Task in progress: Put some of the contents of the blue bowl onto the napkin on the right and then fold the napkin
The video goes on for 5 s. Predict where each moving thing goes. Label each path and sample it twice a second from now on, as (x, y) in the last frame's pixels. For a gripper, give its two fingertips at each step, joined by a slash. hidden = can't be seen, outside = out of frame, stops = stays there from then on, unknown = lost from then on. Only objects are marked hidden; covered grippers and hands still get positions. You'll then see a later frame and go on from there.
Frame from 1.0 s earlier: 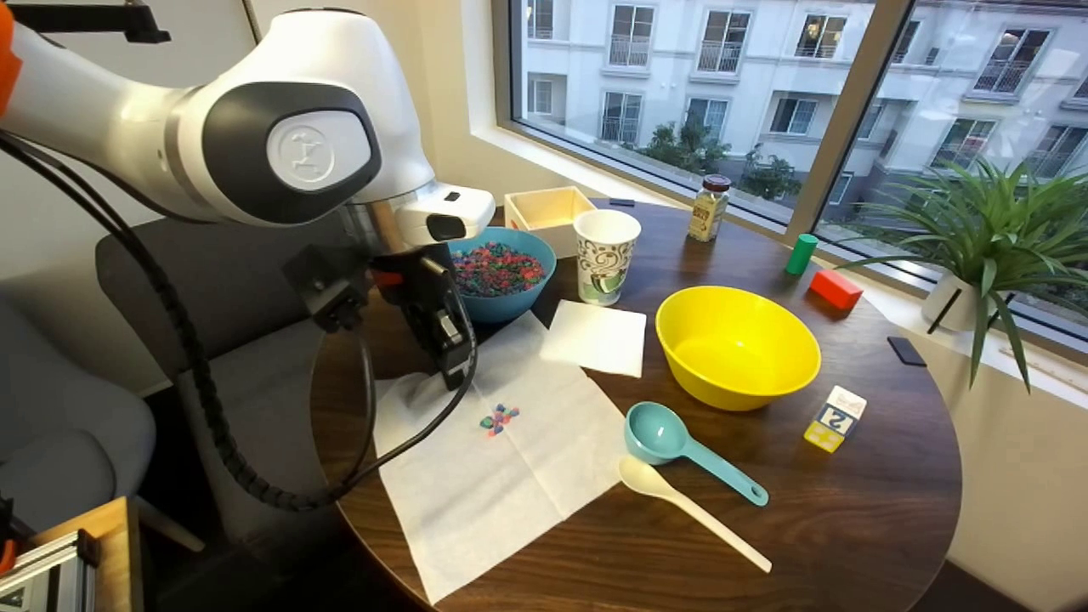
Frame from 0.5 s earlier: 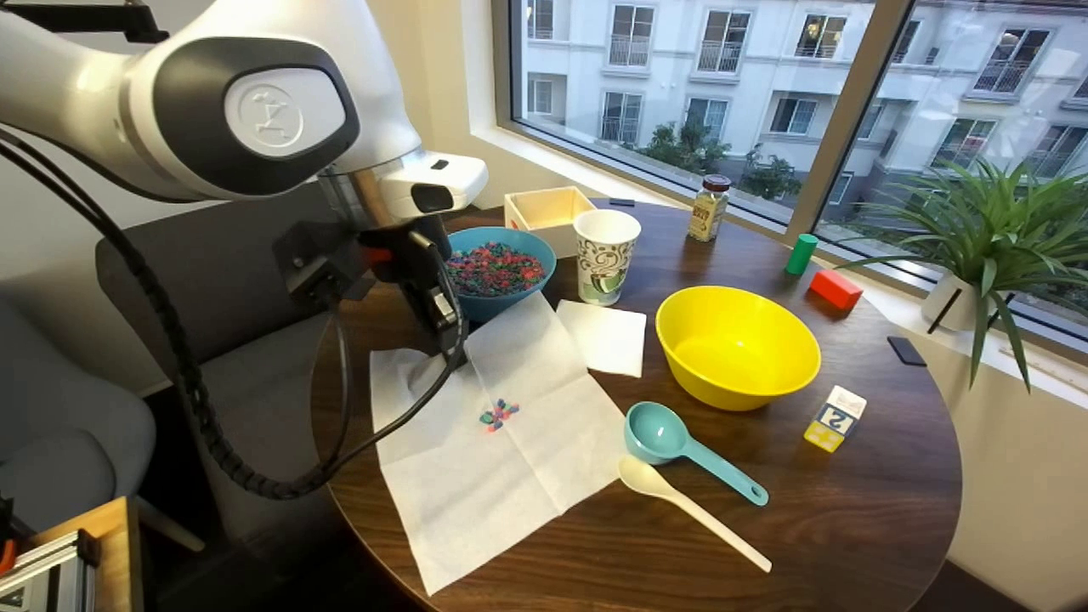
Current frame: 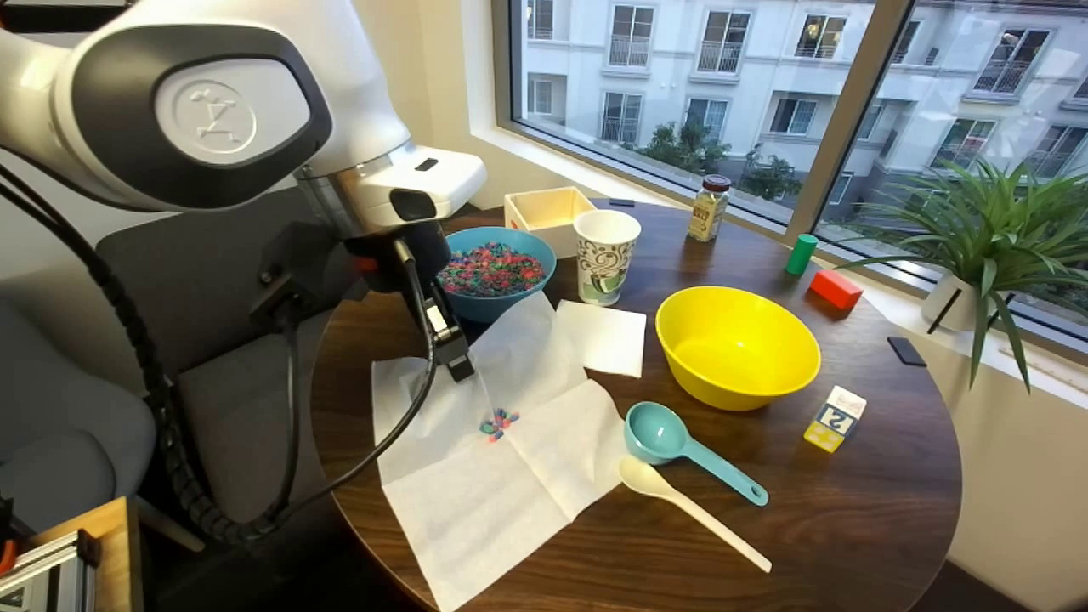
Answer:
large white napkin: (495, 445) (497, 443) (505, 415) (505, 412) (504, 422) (504, 434) (503, 447) (504, 458) (506, 462) stops
small pile of colorful cereal: (498, 423) (502, 425) (510, 403) (509, 402) (507, 403) (506, 405) hidden hidden hidden hidden hidden
gripper: (465, 375)/(464, 373) (486, 373)/(485, 370) (486, 349)/(485, 346) (483, 349)/(482, 346) (497, 365)/(496, 361) (501, 382)/(500, 378) (504, 398)/(503, 394) (511, 431)/(507, 392) (517, 465)/(510, 386) (518, 485)/(512, 395) (510, 464)/(505, 374)

